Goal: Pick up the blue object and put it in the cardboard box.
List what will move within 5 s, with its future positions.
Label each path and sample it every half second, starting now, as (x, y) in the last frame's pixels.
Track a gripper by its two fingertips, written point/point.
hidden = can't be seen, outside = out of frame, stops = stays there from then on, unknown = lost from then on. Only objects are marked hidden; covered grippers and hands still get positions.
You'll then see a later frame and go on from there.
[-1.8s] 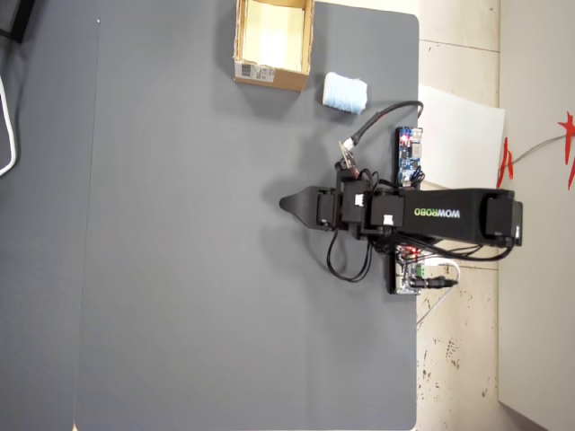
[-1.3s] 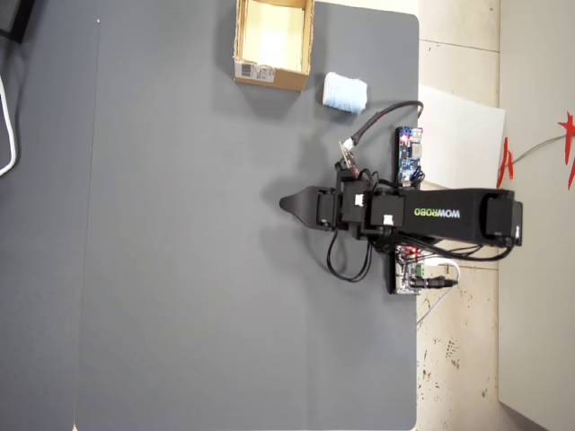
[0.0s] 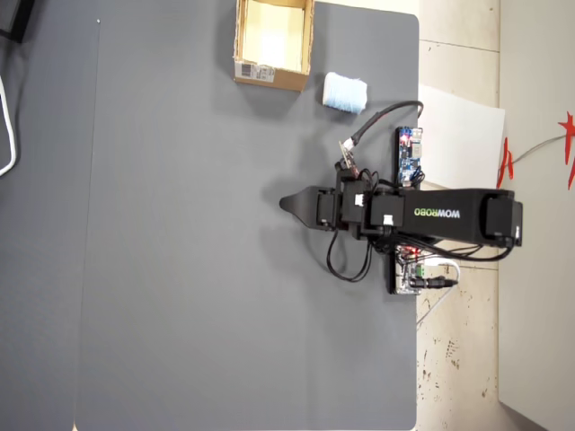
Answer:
black robot gripper: (279, 204)/(283, 206) (279, 204)/(283, 206) (279, 204)/(283, 206) (279, 204)/(283, 206) (279, 204)/(283, 206) (281, 197)/(284, 203) (286, 166)/(292, 189) (292, 134)/(299, 175) (322, 101)/(318, 151) (341, 72)/(329, 119) (342, 71)/(332, 115)

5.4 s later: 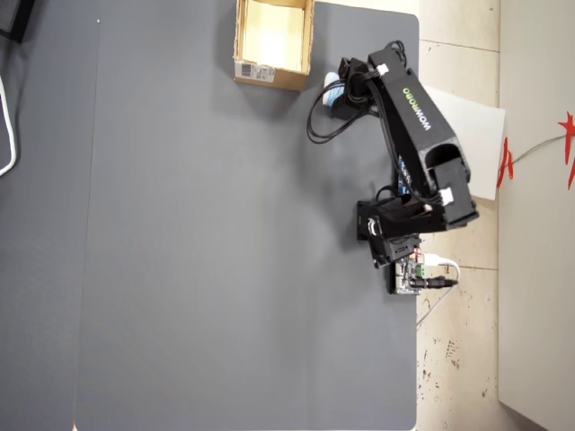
light blue yarn spool: (345, 92) (342, 80) (342, 54) (339, 53) (299, 39) (269, 30) (274, 44) (276, 49) stops
black robot gripper: (342, 71)/(334, 112) (338, 61)/(334, 99) (337, 32)/(336, 73) (334, 31)/(333, 72) (294, 16)/(299, 58) (261, 4)/(271, 49) (261, 5)/(272, 54) (251, 71)/(265, 108) (254, 153)/(263, 167) (269, 188)/(273, 190) (278, 197)/(282, 199)

